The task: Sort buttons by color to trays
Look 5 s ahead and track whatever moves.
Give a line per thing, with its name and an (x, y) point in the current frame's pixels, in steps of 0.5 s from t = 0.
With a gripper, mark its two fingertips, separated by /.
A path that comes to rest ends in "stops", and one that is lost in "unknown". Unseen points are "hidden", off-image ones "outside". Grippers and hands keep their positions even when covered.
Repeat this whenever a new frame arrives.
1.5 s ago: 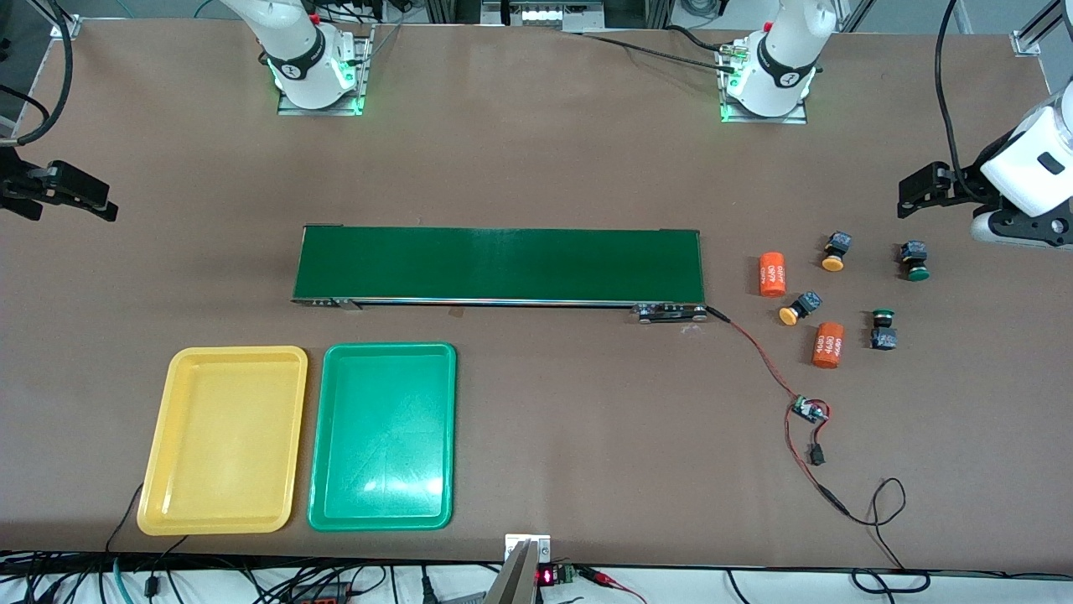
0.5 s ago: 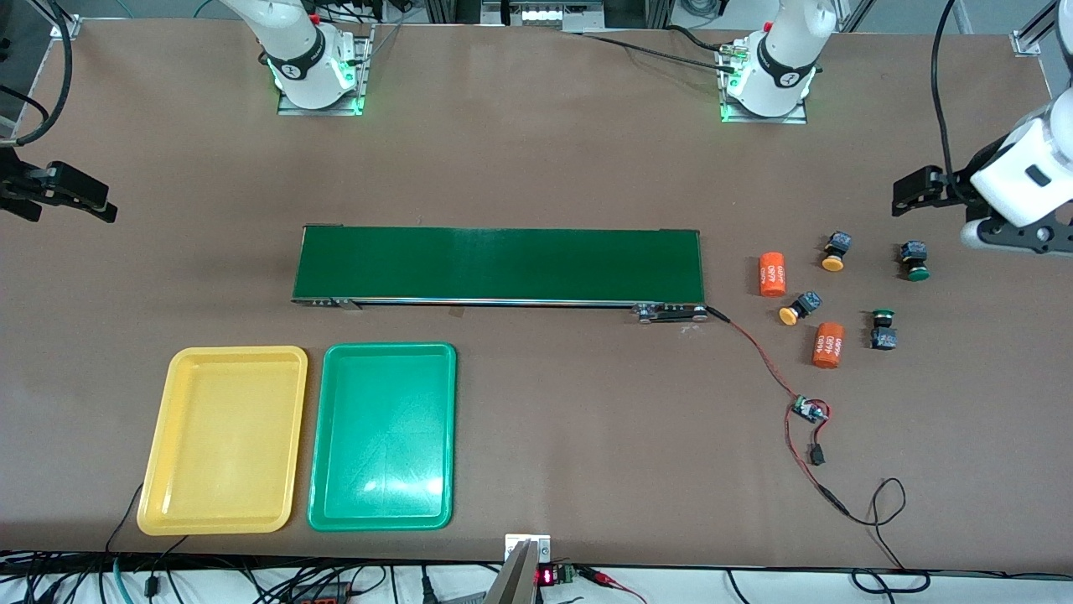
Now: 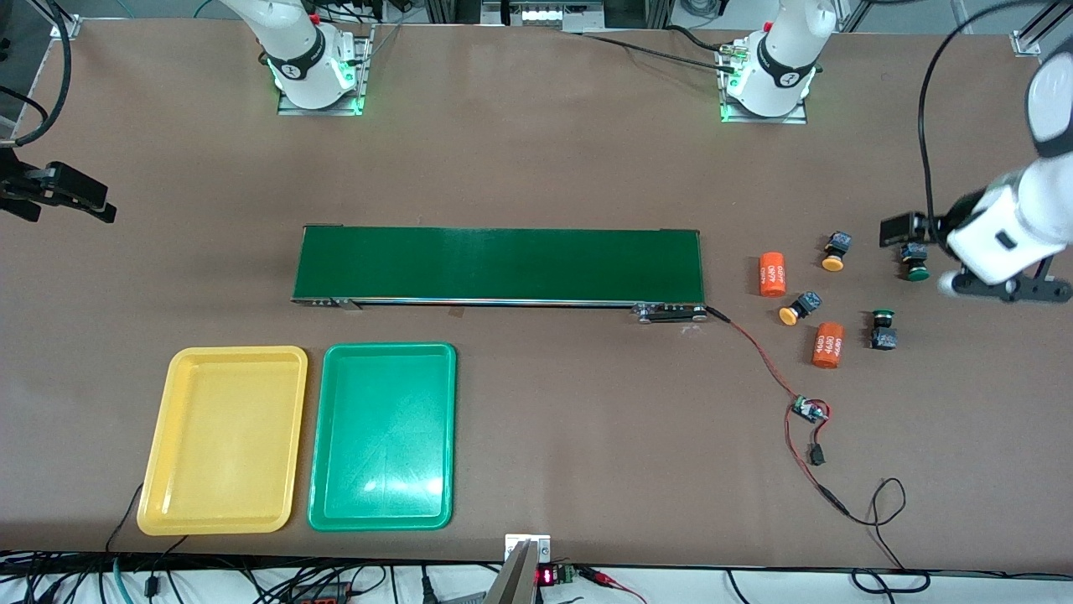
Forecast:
orange cylinder with white text: (828, 344) (828, 344) (828, 344) (827, 345) (828, 352) hidden hidden (649, 262) (645, 264) (641, 267) (634, 265)
robot's left gripper: (883, 242)/(945, 247) (849, 323)/(901, 332) (811, 339)/(857, 351) (803, 338)/(844, 349) (814, 346)/(837, 354) (785, 305)/(804, 323) (708, 270)/(716, 294) (661, 249)/(663, 273) (660, 249)/(662, 282) (710, 238)/(725, 285) (788, 276)/(820, 315)
robot's right gripper: (40, 215)/(110, 217) (35, 215)/(104, 218) (11, 198)/(83, 202) (65, 248)/(130, 251) (52, 250)/(119, 252) (55, 250)/(121, 252) (54, 250)/(120, 252) (58, 251)/(124, 253) (60, 251)/(126, 253) (65, 251)/(130, 254) (73, 252)/(138, 253)

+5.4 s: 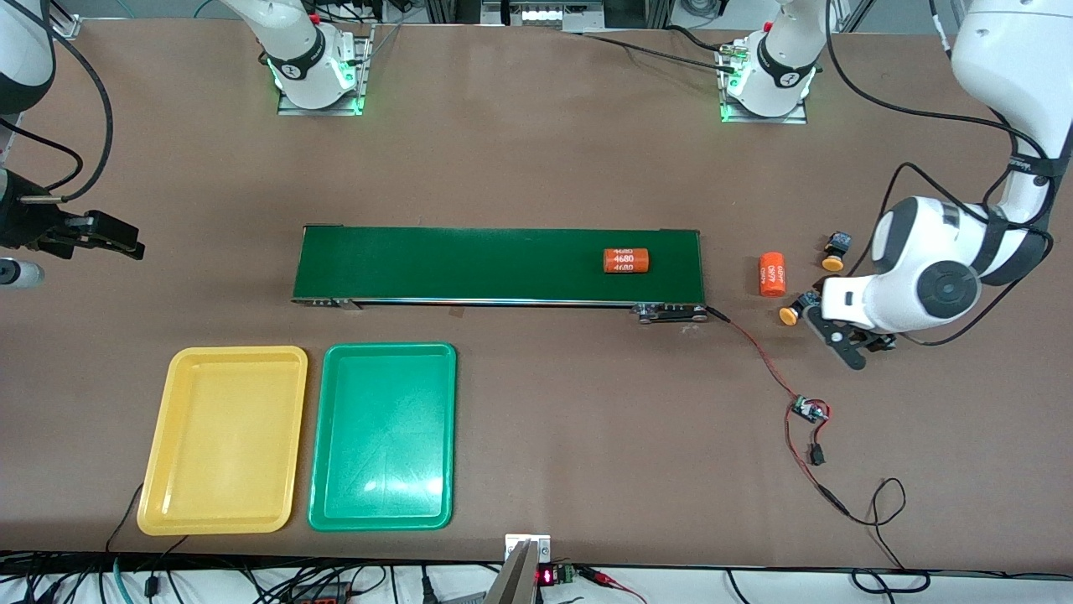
orange cylinder with white text: (625, 260) (616, 260) (605, 260) (595, 260) (585, 260) (575, 260) (565, 260) (555, 260) (544, 260) (534, 260) (524, 260)
yellow push button: (800, 307) (800, 307) (800, 307) (800, 307) (804, 310) (803, 309) hidden hidden hidden hidden (613, 253)
robot's left gripper: (820, 299)/(851, 334) (800, 286)/(822, 320) (798, 284)/(820, 319) (797, 287)/(816, 320) (801, 301)/(810, 318) (801, 294)/(811, 313) (695, 263)/(712, 274) (631, 238)/(650, 241) (622, 241)/(644, 242) (642, 252)/(690, 249) (708, 267)/(763, 265)

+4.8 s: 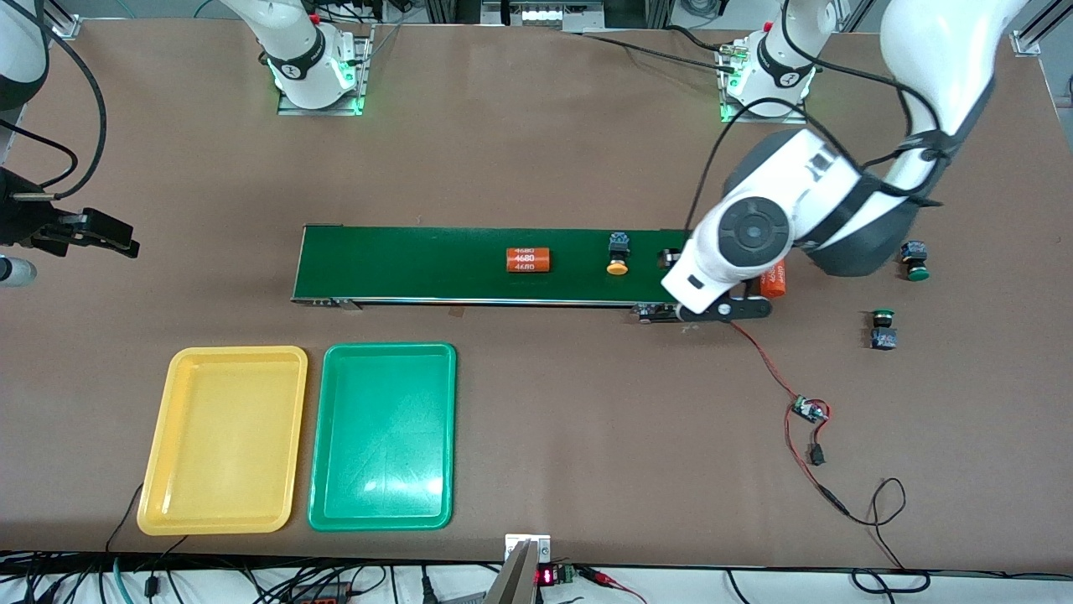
orange cylinder with white text: (528, 260) (518, 259) (509, 259) (499, 258) (488, 258) (478, 258) (468, 258) (458, 258) (447, 258) (438, 258) (428, 258)
yellow push button: (617, 253) (608, 253) (599, 253) (589, 253) (579, 253) (569, 253) (559, 253) (549, 253) (539, 253) (528, 253) (518, 253)
yellow push button: hidden hidden (835, 252) (835, 252) (835, 252) hidden (810, 248) (718, 251) (647, 255) hidden (621, 263)
robot's left gripper: (675, 260)/(728, 256) (763, 280)/(818, 284) (800, 268)/(852, 277) (824, 240)/(869, 251) (815, 236)/(857, 248) (816, 240)/(840, 249) (817, 246)/(836, 253) (712, 251)/(732, 257) (635, 257)/(655, 260) (617, 252)/(656, 256) (679, 256)/(729, 260)
robot's right gripper: (68, 250)/(133, 251) (67, 250)/(133, 252) (71, 251)/(137, 252) (76, 251)/(137, 252) (35, 239)/(105, 242) (49, 229)/(116, 231) (55, 234)/(121, 237) (60, 241)/(125, 244) (111, 254)/(174, 251) (158, 263)/(214, 259) (267, 274)/(321, 269)

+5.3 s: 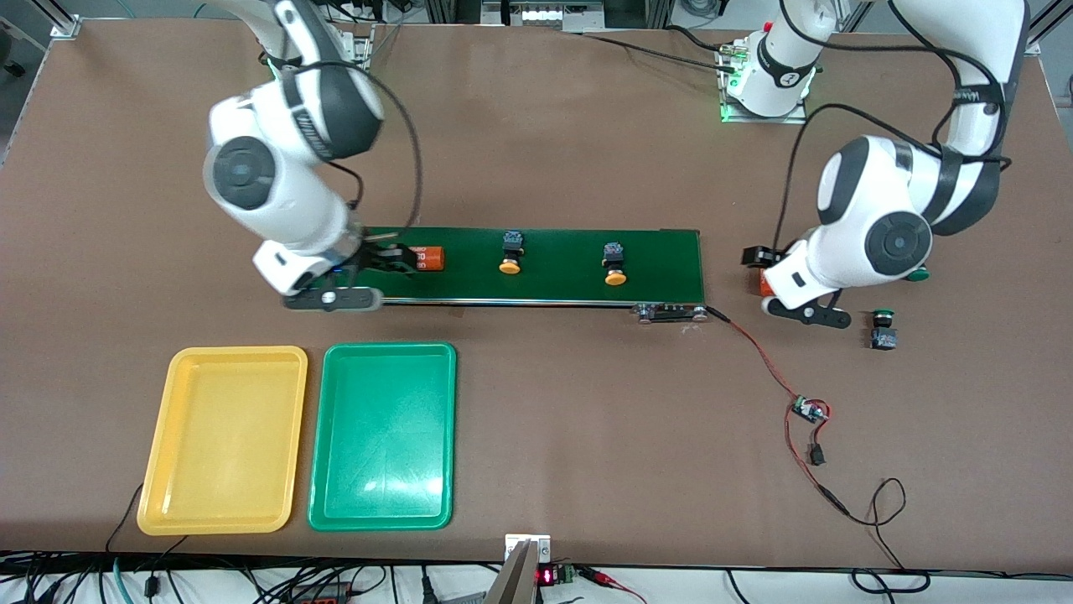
orange cylinder with white text: (421, 258) (410, 258) (400, 258) (391, 257) (382, 257) hidden (360, 257) (356, 257) (348, 257) (338, 257) (329, 257)
orange cylinder with white text: (771, 273) (771, 273) (771, 273) (771, 273) hidden (689, 267) (670, 266) (650, 264) (639, 262) (629, 259) (619, 258)
yellow push button: (511, 253) (500, 253) (493, 253) hidden (483, 258) (463, 277) (367, 331) (292, 371) (263, 392) (243, 407) (243, 408)
yellow push button: (614, 263) (604, 263) (594, 263) (586, 263) (576, 263) (567, 263) (557, 263) (549, 263) (540, 263) (531, 263) (523, 263)
robot's left gripper: (751, 263)/(799, 272) (762, 271)/(806, 280) (754, 264)/(795, 275) (761, 271)/(782, 277) (755, 272)/(777, 282) (698, 259)/(714, 278) (671, 249)/(679, 272) (649, 250)/(654, 274) (655, 246)/(666, 289) (725, 255)/(749, 298) (799, 269)/(842, 302)
robot's right gripper: (355, 275)/(407, 275) (435, 264)/(484, 268) (458, 265)/(505, 267) (457, 262)/(501, 265) (466, 260)/(491, 263) (460, 277)/(477, 280) (341, 340)/(357, 348) (257, 388)/(274, 393) (237, 408)/(254, 409) (224, 416)/(251, 418) (204, 374)/(258, 375)

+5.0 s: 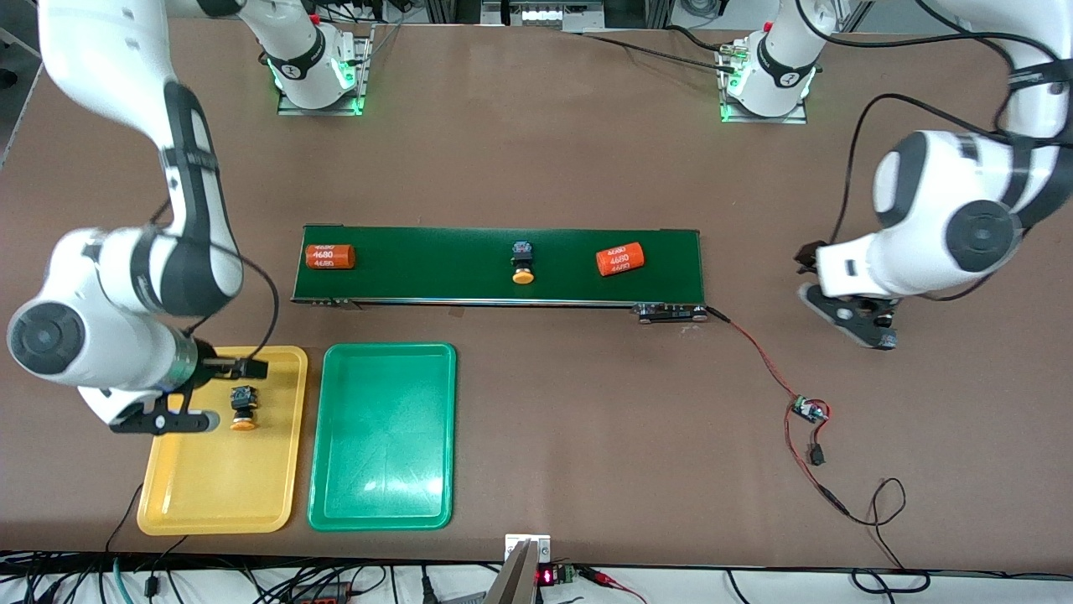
orange cylinder with white text: (329, 257) (321, 257) (310, 259) (300, 263) (279, 270) (248, 279) stops
orange cylinder with white text: (619, 258) (609, 258) (600, 258) (590, 258) (581, 258) (571, 258) (562, 258) (552, 258) (542, 258) (533, 258) (523, 258)
yellow push button: (523, 263) (512, 263) (503, 263) (495, 263) hidden (468, 275) (412, 314) (315, 350) (218, 386) (202, 406) (206, 408)
green push button: (884, 329) (884, 329) (884, 329) (884, 329) (884, 329) (881, 326) (856, 312) (767, 291) (678, 270) (640, 263) (629, 262)
robot's left gripper: (802, 270)/(845, 301) (857, 302)/(908, 315) (868, 327)/(917, 336) (864, 336)/(911, 342) (860, 339)/(905, 343) (863, 339)/(890, 341) (849, 320)/(869, 323) (760, 297)/(779, 299) (656, 273)/(675, 274) (625, 274)/(644, 275) (618, 267)/(661, 270)
robot's right gripper: (205, 372)/(259, 373) (287, 299)/(339, 303) (404, 257)/(454, 264) (447, 252)/(493, 260) (461, 260)/(504, 268) (468, 277)/(484, 281) (396, 327)/(412, 334) (244, 375)/(260, 380) (176, 393)/(195, 394) (192, 419)/(212, 417) (142, 393)/(194, 387)

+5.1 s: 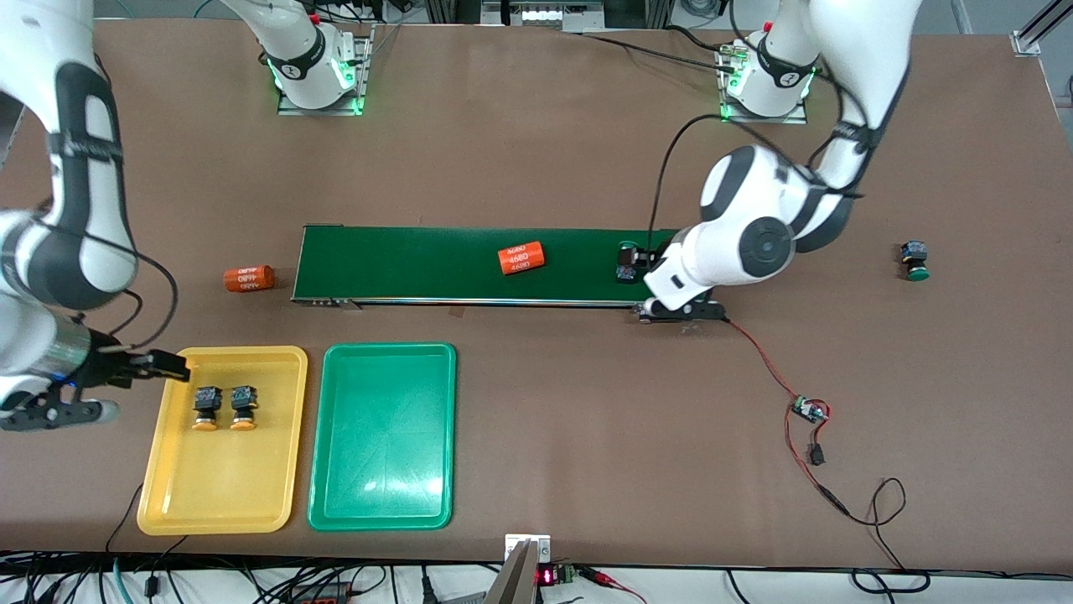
orange cylinder with white text: (521, 258) (510, 258) (500, 257) (492, 257) (483, 257) (475, 257) (466, 257) (457, 257) (448, 257) (439, 257) (433, 257)
green push button: (627, 262) (616, 262) (606, 262) (597, 262) (589, 262) (580, 262) (572, 262) (563, 262) (554, 262) (545, 262) (538, 262)
green push button: (914, 260) hidden (914, 260) (914, 260) (914, 260) (914, 260) (914, 260) (910, 260) (882, 265) (826, 274) (754, 275)
robot's left gripper: (624, 261)/(668, 264) (754, 272)/(804, 273) (851, 273)/(902, 277) (902, 259)/(949, 265) (908, 253)/(953, 261) (898, 249)/(941, 258) (900, 248)/(930, 255) (903, 251)/(922, 255) (883, 254)/(900, 260) (818, 261)/(836, 267) (720, 256)/(738, 260)
robot's right gripper: (133, 383)/(186, 377) (119, 322)/(176, 321) (118, 267)/(179, 274) (150, 259)/(210, 268) (130, 254)/(189, 265) (132, 256)/(192, 267) (142, 261)/(200, 271) (161, 257)/(220, 265) (190, 251)/(248, 257) (292, 235)/(349, 236) (366, 239)/(419, 241)

